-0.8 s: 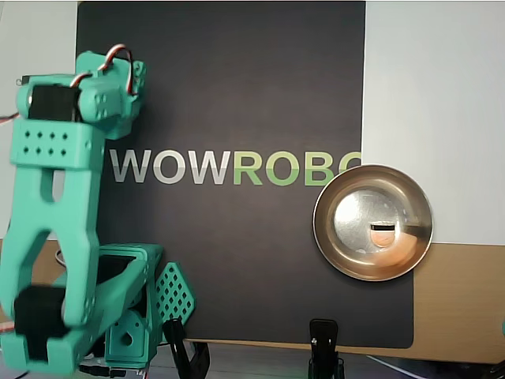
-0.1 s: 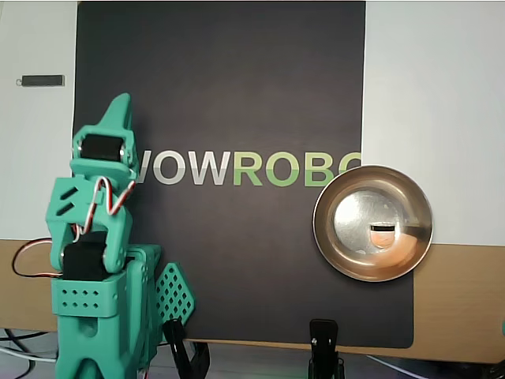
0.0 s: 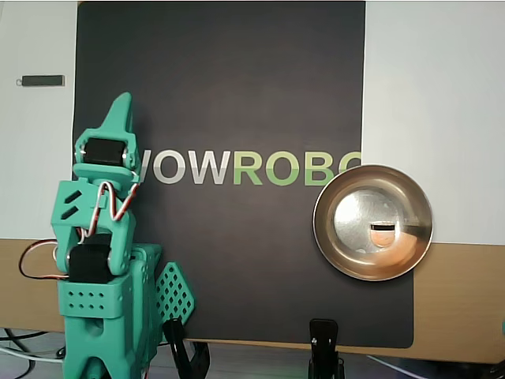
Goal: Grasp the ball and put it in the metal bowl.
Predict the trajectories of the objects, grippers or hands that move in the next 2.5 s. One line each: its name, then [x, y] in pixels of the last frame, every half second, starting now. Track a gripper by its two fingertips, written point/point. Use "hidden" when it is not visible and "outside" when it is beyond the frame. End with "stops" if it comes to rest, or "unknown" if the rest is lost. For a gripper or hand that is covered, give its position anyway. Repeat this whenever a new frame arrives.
green robot gripper: [128, 93]/[128, 98] [135, 110]/[135, 115] [140, 123]/[140, 128] stops

